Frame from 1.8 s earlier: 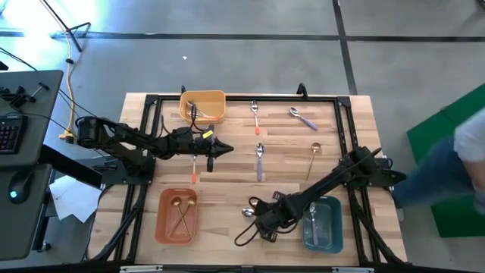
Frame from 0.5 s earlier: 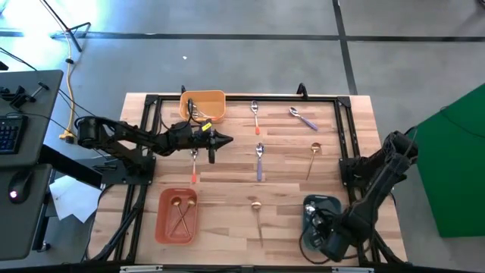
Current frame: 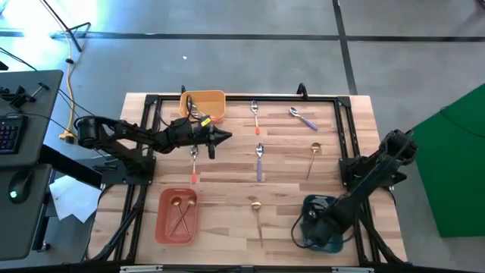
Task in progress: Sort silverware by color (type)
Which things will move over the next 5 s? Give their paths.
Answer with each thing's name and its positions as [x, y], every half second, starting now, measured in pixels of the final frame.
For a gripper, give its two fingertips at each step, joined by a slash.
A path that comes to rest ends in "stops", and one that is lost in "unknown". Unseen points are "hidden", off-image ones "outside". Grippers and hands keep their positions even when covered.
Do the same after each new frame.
red-handled silver spoon: [255, 118] [255, 118] [255, 118] [255, 118] [255, 118] [255, 118] [255, 118] [255, 118] [255, 118] [237, 109] [219, 100]
robot's left gripper: [232, 135]/[232, 135] [233, 137]/[233, 137] [230, 135]/[230, 135] [227, 124]/[227, 124] [222, 117]/[222, 117] [220, 120]/[220, 120] [220, 121]/[220, 121] [219, 121]/[219, 121] [219, 121]/[219, 121] [212, 117]/[212, 117] [206, 113]/[206, 113]
robot's right gripper: [319, 230]/[322, 228] [311, 221]/[317, 217] [274, 180]/[274, 180] [258, 149]/[258, 149] [262, 120]/[264, 119] [262, 125]/[268, 122] [260, 129]/[265, 126] [253, 120]/[259, 118] [256, 121]/[256, 121] [244, 119]/[244, 119] [219, 99]/[219, 99]

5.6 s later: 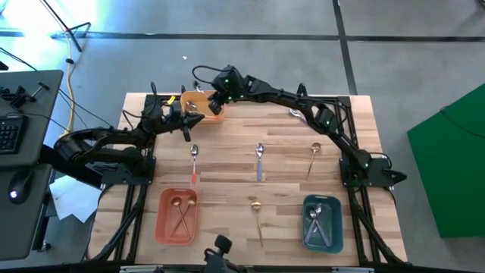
red-handled silver spoon: [206, 96] [209, 101] [210, 105] [209, 107] stops
purple-handled silver spoon: [259, 162] [259, 162] [259, 162] [259, 162] [259, 162] [259, 162] [259, 162] [259, 162] [259, 162] [268, 173] [278, 187]
robot's left gripper: [205, 116]/[205, 116] [206, 118]/[206, 118] [206, 118]/[206, 118] [206, 118]/[206, 118] [206, 118]/[206, 118] [206, 118]/[206, 118] [206, 119]/[206, 119] [209, 125]/[209, 125] [212, 129]/[212, 129] [213, 131]/[213, 131] [214, 135]/[214, 135]
robot's right gripper: [209, 98]/[209, 98] [211, 101]/[211, 101] [212, 105]/[212, 105] [211, 108]/[211, 107] [205, 100]/[206, 100] [201, 106]/[201, 106] [234, 116]/[234, 116] [269, 137]/[272, 134] [261, 148]/[265, 142] [258, 149]/[260, 146] [256, 152]/[256, 152]

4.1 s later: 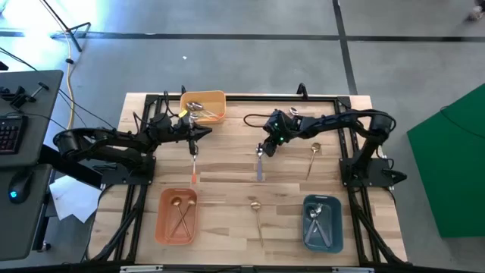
purple-handled silver spoon: [259, 162] [270, 176] [280, 190] [291, 205] [316, 223] [319, 223] [321, 220] stops
robot's left gripper: [212, 130]/[212, 130] [213, 131]/[213, 131] [214, 135]/[214, 135] [214, 139]/[214, 139] [215, 144]/[215, 144] [220, 148]/[220, 148] [226, 158]/[226, 158] [235, 169]/[235, 169] [246, 185]/[246, 185] [250, 181]/[250, 181] [249, 196]/[249, 197]
robot's right gripper: [260, 147]/[264, 142] [258, 149]/[259, 147] [257, 152]/[257, 152] [286, 180]/[286, 180] [321, 199]/[321, 199] [319, 203]/[319, 203] [313, 193]/[316, 190] [292, 176]/[292, 175] [270, 160]/[270, 160] [275, 149]/[275, 149] [278, 145]/[278, 145]

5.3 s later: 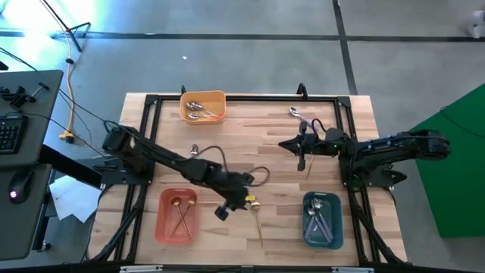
gold spoon: [258, 223] [258, 223] [258, 222] [258, 219] [242, 217] hidden hidden hidden hidden hidden [182, 218]
robot's left gripper: [251, 203]/[248, 208] [258, 212]/[253, 216] [259, 211]/[255, 213] [253, 209]/[252, 210] [238, 204]/[237, 204] [218, 200]/[218, 200] [180, 204]/[180, 204] [177, 211]/[177, 211] [176, 210]/[175, 210] [181, 205]/[176, 208] [217, 216]/[217, 216]

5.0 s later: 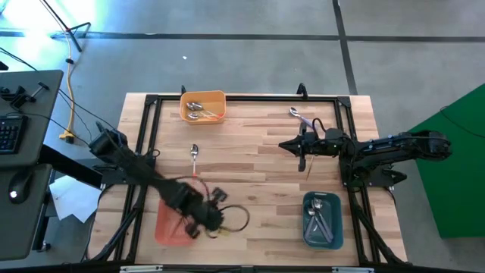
robot's left gripper: [217, 216]/[217, 216] [255, 181]/[255, 181] [243, 157]/[243, 157] [239, 153]/[239, 153] [239, 145]/[239, 145] [237, 140]/[237, 140] [237, 141]/[237, 141] [235, 143]/[235, 143] [224, 143]/[224, 143] stops
robot's right gripper: [279, 144]/[279, 144] [279, 145]/[279, 145] [280, 138]/[280, 137] [281, 136]/[281, 134] [280, 140]/[282, 134] [280, 138]/[283, 132] [281, 136]/[284, 131] [281, 138]/[284, 132] [280, 143]/[282, 139] [287, 142]/[288, 141] [298, 130]/[302, 126]

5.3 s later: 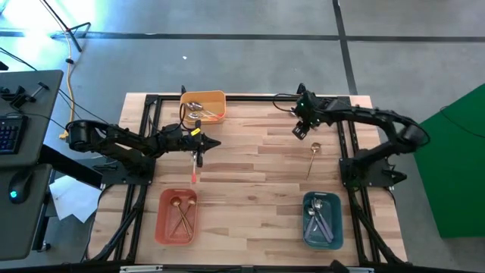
purple-handled silver spoon: [303, 119] [303, 120] [298, 123] [298, 141] [309, 183] [321, 214] [321, 217] [316, 215] [313, 216] stops
robot's right gripper: [299, 127]/[303, 121] [299, 124]/[304, 119] [298, 124]/[299, 123] [295, 135]/[296, 134] [305, 185]/[306, 184] [323, 215]/[324, 214] [320, 217]/[322, 217] [317, 214]/[318, 214] [315, 214]/[319, 212] [303, 199]/[303, 199] [296, 187]/[296, 187]

